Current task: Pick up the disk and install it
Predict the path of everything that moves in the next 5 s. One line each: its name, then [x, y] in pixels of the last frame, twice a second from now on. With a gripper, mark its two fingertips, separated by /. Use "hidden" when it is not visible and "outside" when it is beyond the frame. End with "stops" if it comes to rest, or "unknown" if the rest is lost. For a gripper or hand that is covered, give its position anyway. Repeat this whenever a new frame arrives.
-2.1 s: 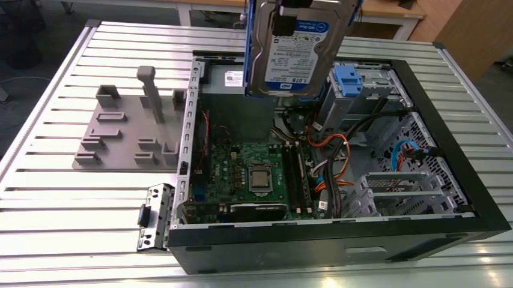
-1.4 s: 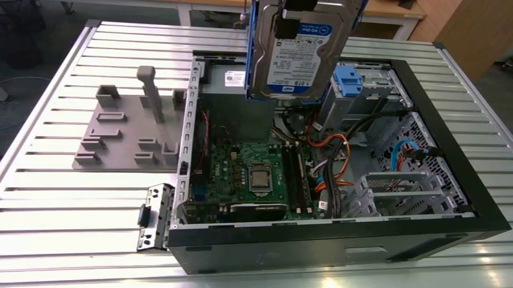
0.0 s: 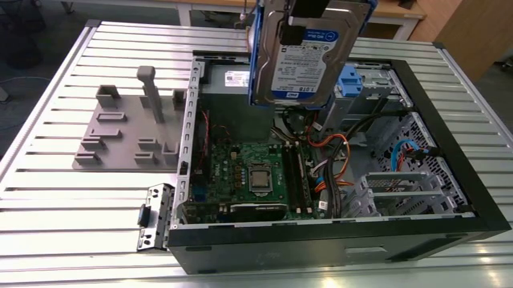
hard disk in blue caddy: [302, 50] [304, 52] [306, 54] [308, 56] [310, 58] [311, 60] [313, 62] [315, 64] [317, 66] [319, 68] [321, 70]
gripper: [287, 30]/[290, 45] [289, 32]/[292, 47] [291, 34]/[294, 49] [293, 36]/[295, 51] [294, 38]/[297, 53] [296, 40]/[299, 56] [297, 42]/[301, 58] [299, 44]/[302, 60] [301, 46]/[304, 62] [302, 48]/[306, 65] [304, 50]/[308, 67]

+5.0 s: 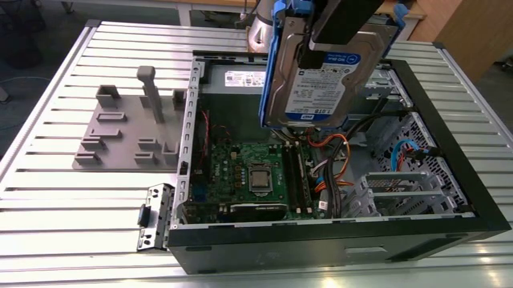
hard disk in blue caddy: [321, 70] [324, 72] [326, 74] [329, 76] [331, 78] [333, 80] [335, 82] [338, 85] [341, 87] [343, 89] [345, 91]
gripper: [304, 50]/[308, 67] [306, 53]/[310, 70] [308, 55]/[312, 72] [310, 57]/[314, 75] [312, 59]/[316, 77] [314, 61]/[318, 80] [316, 64]/[320, 82] [317, 66]/[322, 85] [319, 68]/[324, 88] [321, 71]/[326, 90] [323, 73]/[328, 93]

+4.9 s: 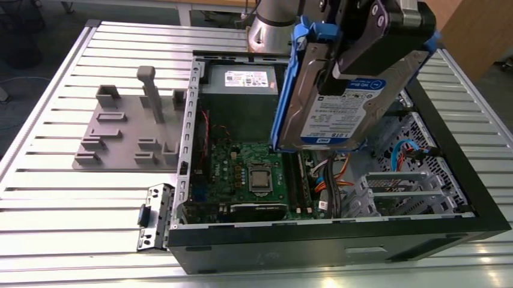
hard disk in blue caddy: [345, 90] [347, 92] [350, 93] [353, 95] [357, 96] [367, 97] [376, 98] [384, 99] [390, 100] [397, 101] [405, 102]
gripper: [323, 73]/[328, 92] [324, 75]/[330, 95] [326, 79]/[331, 99] [329, 79]/[334, 100] [337, 80]/[343, 100] [349, 81]/[356, 102] [358, 82]/[365, 102] [366, 82]/[374, 103] [372, 83]/[380, 104] [379, 84]/[387, 104] [388, 85]/[396, 105]

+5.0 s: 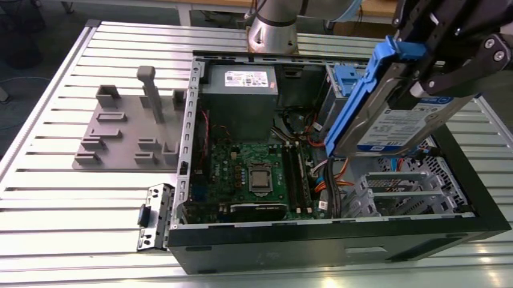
hard disk in blue caddy: [405, 102] [416, 104] [427, 106] [437, 110] [441, 116] [445, 123] [449, 129] [454, 131] [457, 133] [459, 134] [461, 135]
gripper: [388, 85]/[396, 105] [400, 85]/[409, 106] [413, 87]/[422, 108] [422, 92]/[432, 113] [428, 99]/[438, 120] [432, 108]/[443, 130] [440, 112]/[451, 134] [446, 115]/[457, 137] [449, 116]/[461, 138] [452, 118]/[464, 140] [456, 119]/[467, 141]

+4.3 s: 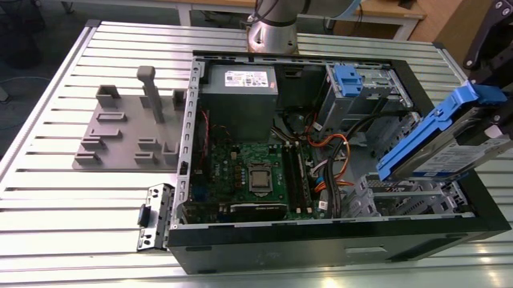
hard disk in blue caddy: [459, 134] [460, 135] [462, 136] [464, 137] [465, 139] [466, 140] [464, 141] [461, 143] [459, 145] stops
gripper: [451, 117]/[463, 139] [454, 119]/[466, 140] [457, 120]/[469, 141] [459, 121]/[471, 142] [461, 122]/[473, 143] [462, 123]/[474, 144] [459, 126]/[470, 147] [455, 128]/[466, 149] stops

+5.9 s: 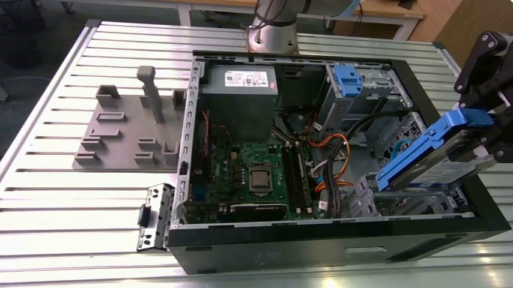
hard disk in blue caddy: [450, 150] [445, 151] [441, 153] [437, 155] [433, 157] [430, 159] [426, 161] [423, 164] [421, 165] stops
gripper: [444, 135]/[454, 155] [440, 136]/[450, 156] [436, 136]/[446, 156] [433, 138]/[442, 158] [428, 142]/[437, 162] [423, 147]/[432, 166] [419, 151]/[427, 170] [415, 154]/[423, 173] [412, 158]/[419, 177] stops

